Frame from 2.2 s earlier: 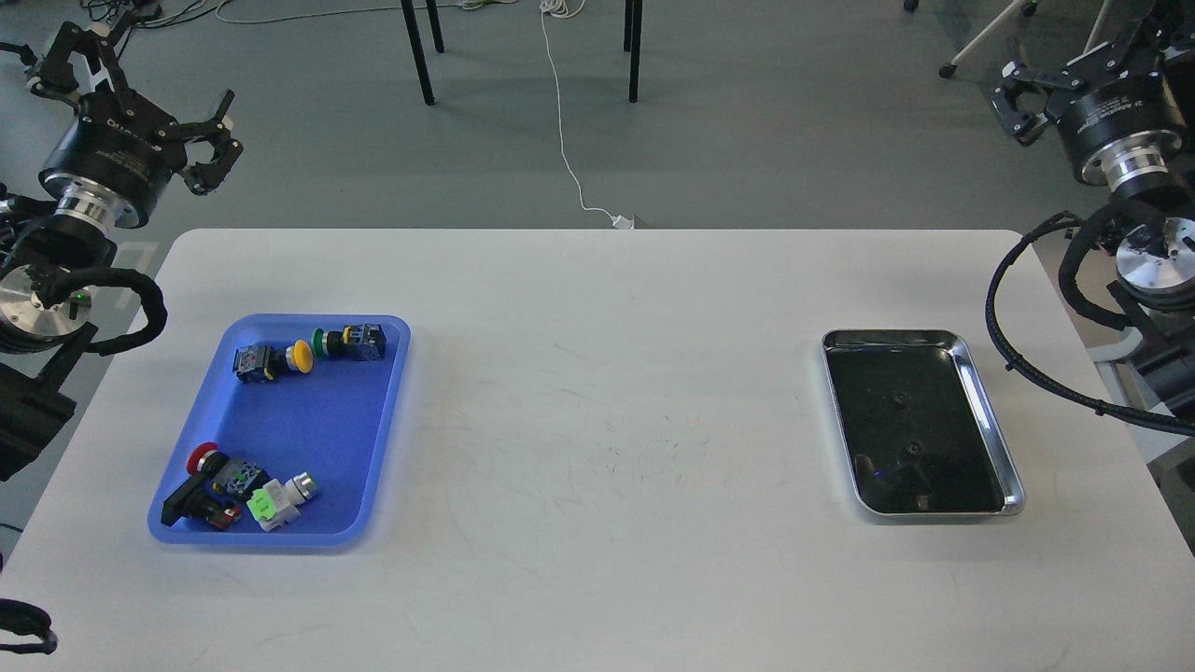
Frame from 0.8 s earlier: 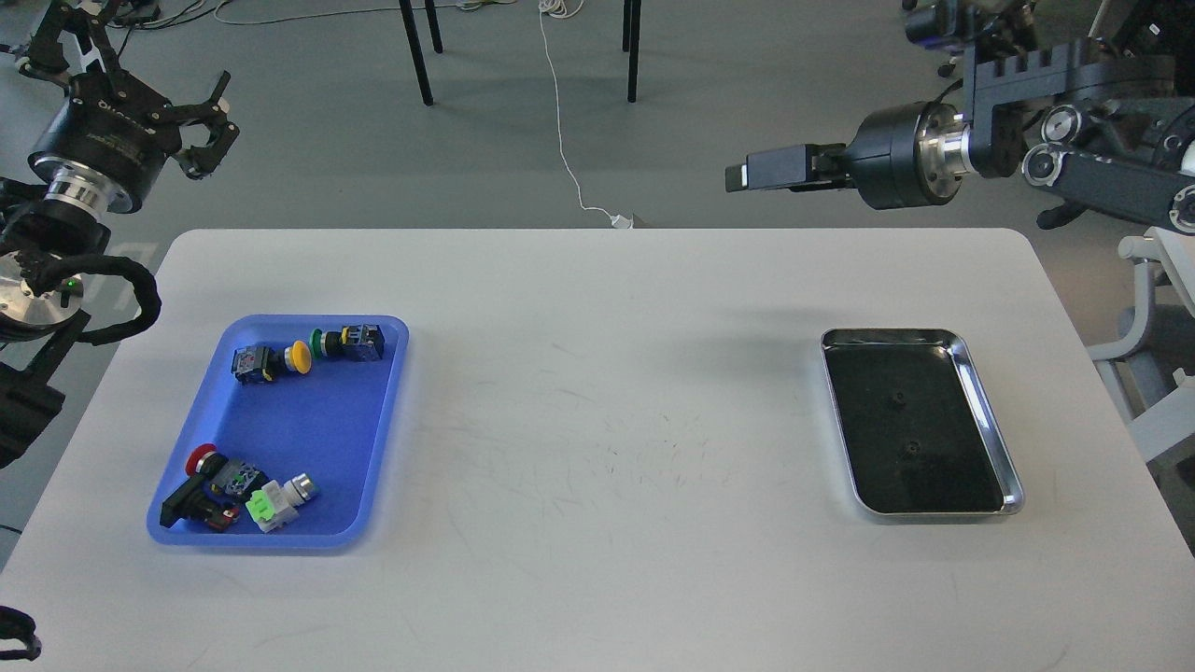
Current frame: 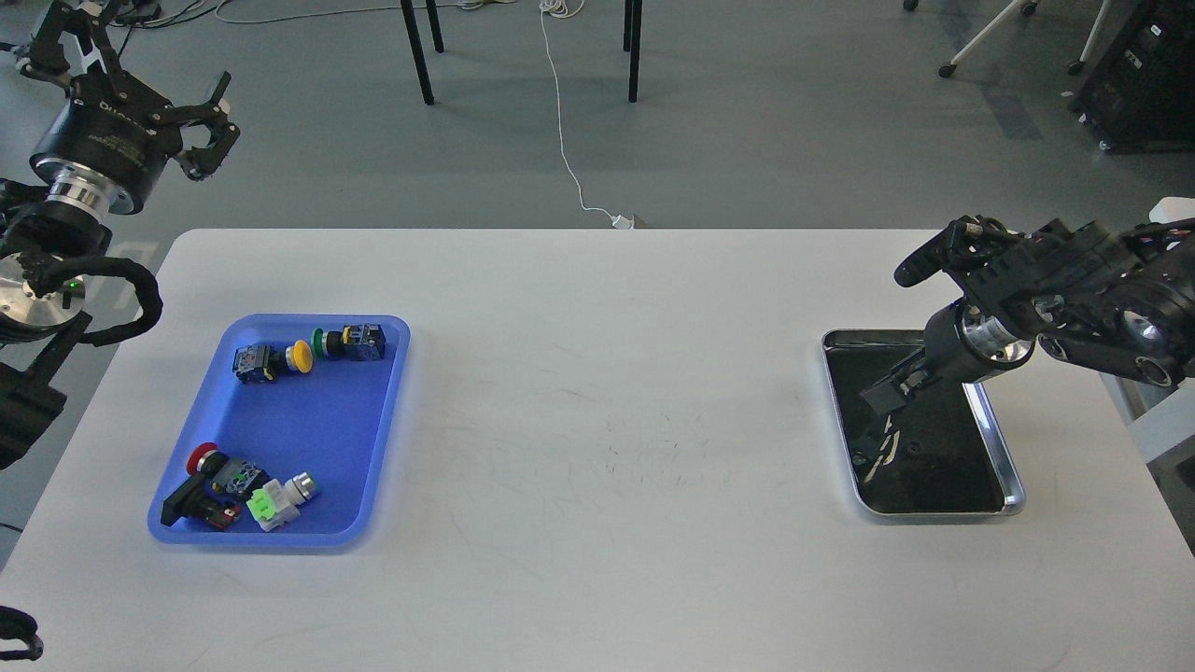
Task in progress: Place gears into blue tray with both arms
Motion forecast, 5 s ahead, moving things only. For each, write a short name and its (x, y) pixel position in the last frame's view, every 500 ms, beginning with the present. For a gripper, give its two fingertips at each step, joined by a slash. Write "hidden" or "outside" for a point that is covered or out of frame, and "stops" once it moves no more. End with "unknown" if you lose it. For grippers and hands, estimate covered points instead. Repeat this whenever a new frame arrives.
small black gear: hidden hidden (900, 398) (831, 378) (660, 381) (574, 421) (586, 422) (594, 427) stops
robot's left gripper: outside/(216, 68) (115, 0)/(213, 70) (121, 5)/(218, 75) (115, 2)/(213, 72) outside/(203, 65) outside/(184, 65) outside/(182, 70) outside/(173, 68) outside/(208, 9) outside/(446, 24) (655, 336)/(607, 293)
robot's right gripper: (871, 399)/(917, 364) (892, 410)/(926, 389) (896, 406)/(912, 397) (881, 358)/(887, 355) (652, 379)/(656, 376) (578, 412)/(583, 409) (588, 426)/(597, 422) (569, 425)/(622, 404) (635, 189)/(682, 214) (918, 103)/(900, 177) (1012, 169)/(950, 240)

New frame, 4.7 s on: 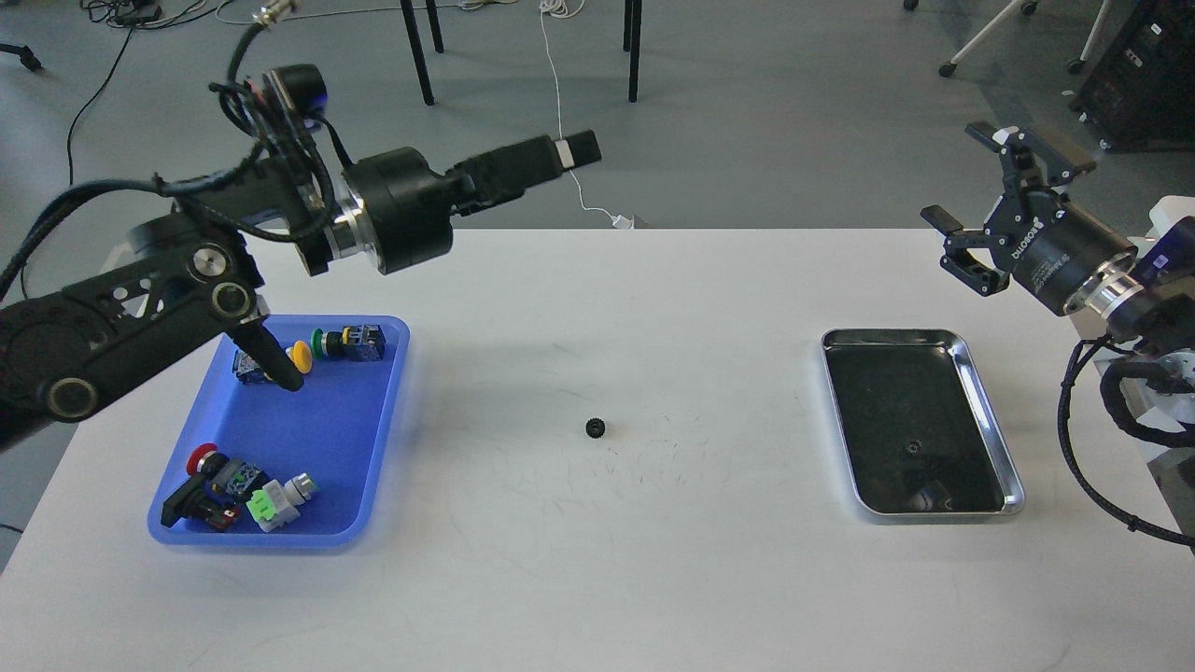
small black gear: (596, 427) (596, 427) (596, 427) (596, 427) (596, 427) (485, 369) (339, 384) (289, 414) (278, 420) stops
robot's left gripper: (592, 134)/(550, 160) (669, 417)/(637, 367) (620, 440)/(596, 408) (626, 440)/(604, 414) (611, 433)/(603, 424) (519, 345)/(510, 338) (314, 402)/(303, 396) (305, 422)/(257, 398) (289, 241)/(233, 243) (246, 3)/(261, 79) outside/(244, 58)
robot's right gripper: (974, 126)/(930, 203) (1021, 195)/(956, 262) (1009, 191)/(942, 259) (1011, 185)/(943, 254) (1010, 183)/(942, 251) (1015, 172)/(946, 241) (1008, 164)/(939, 234) (1012, 161)/(943, 231) (1062, 134)/(988, 209) (1036, 139)/(985, 221) (848, 276)/(888, 300)

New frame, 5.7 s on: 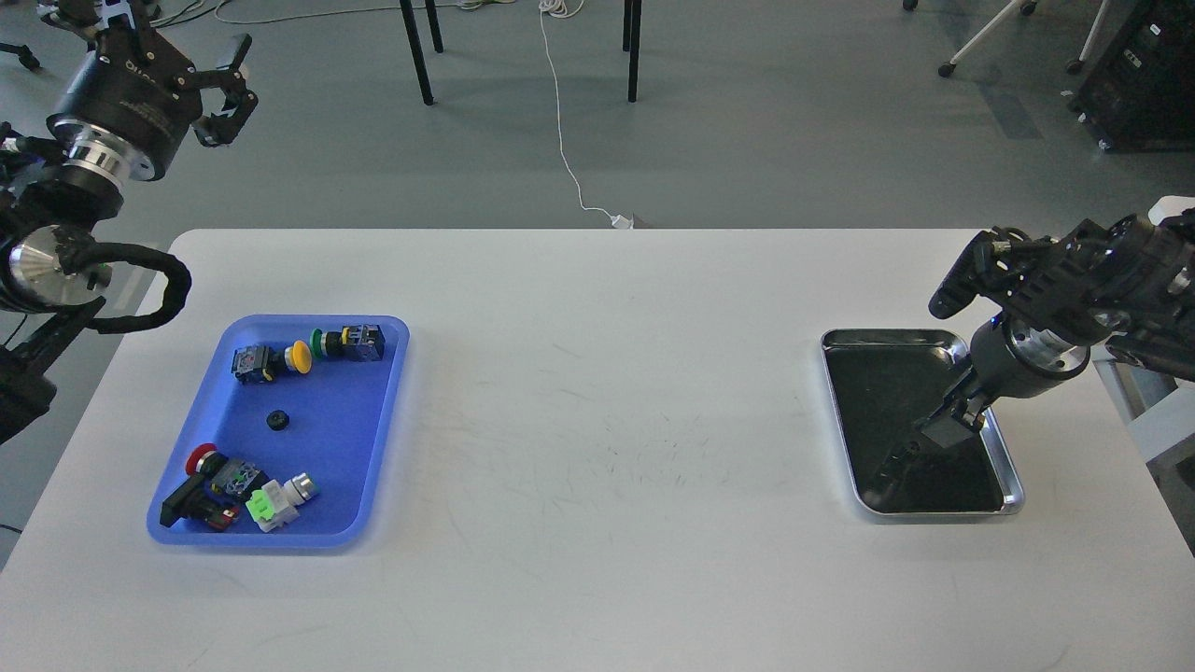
small black gear: (913, 446) hidden (913, 446) (895, 438) (768, 373) (599, 438) (596, 428) stops
robot's left gripper: outside/(236, 29) outside/(236, 33) outside/(243, 49) outside/(239, 50) outside/(238, 49) outside/(238, 51) outside/(236, 49) outside/(205, 44) outside/(288, 39) (615, 155)/(571, 164) (696, 419)/(668, 365)
robot's right gripper: (923, 424)/(954, 378) (903, 465)/(930, 433) (901, 474)/(921, 450) (909, 455)/(915, 447) (753, 380)/(761, 370) (588, 443)/(596, 433) (593, 438)/(607, 426) (540, 380)/(587, 360) (761, 79)/(782, 130) (1092, 54)/(1020, 138) (1124, 147)/(1048, 224)

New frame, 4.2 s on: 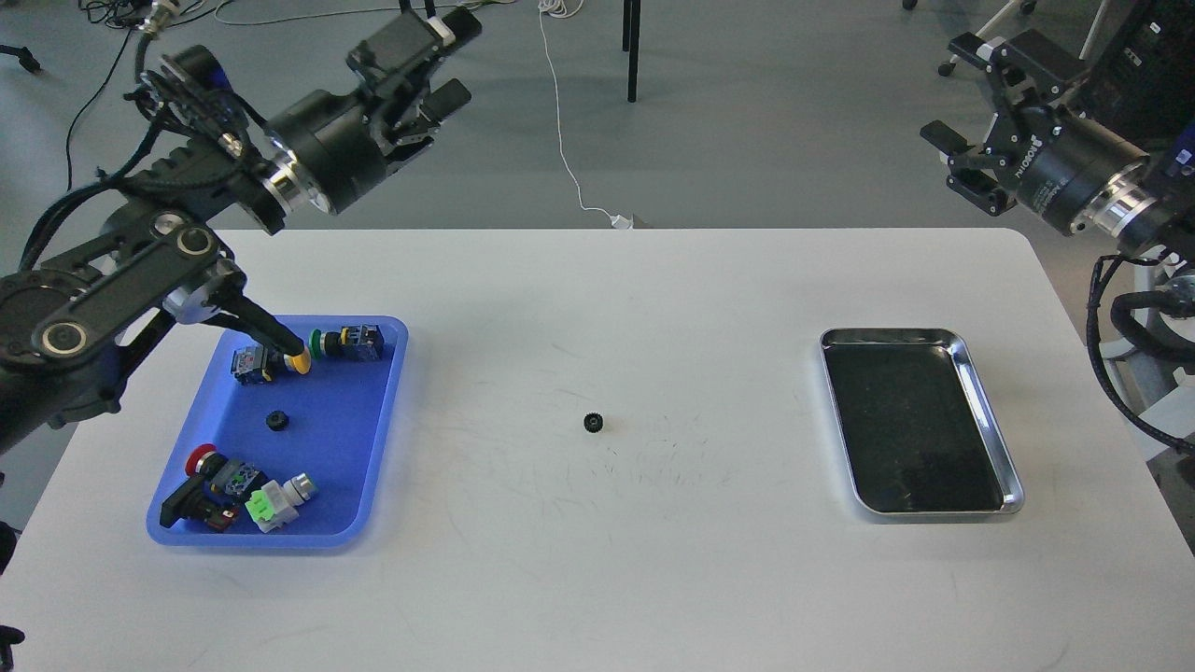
small black gear: (594, 422) (594, 422) (594, 422) (594, 422) (569, 404) (442, 373) (356, 375) (343, 401) (332, 420) stops
robot's left gripper: (447, 0)/(447, 72) (685, 320)/(638, 274) (663, 434)/(640, 395) (611, 422)/(594, 398) (594, 421)/(587, 411) (466, 367)/(458, 359) (332, 399)/(320, 391) (346, 423)/(298, 388) (331, 156)/(286, 174) outside/(262, 60) (169, 20)/(256, 85)
robot's right gripper: (946, 41)/(920, 121) (1114, 128)/(1036, 205) (1123, 143)/(1045, 220) (1095, 138)/(1016, 216) (1081, 143)/(1004, 221) (1075, 142)/(998, 219) (1069, 143)/(993, 219) (1082, 133)/(1005, 210) (1117, 95)/(1028, 172) outside/(1070, 44) (1134, 22)/(1032, 80)

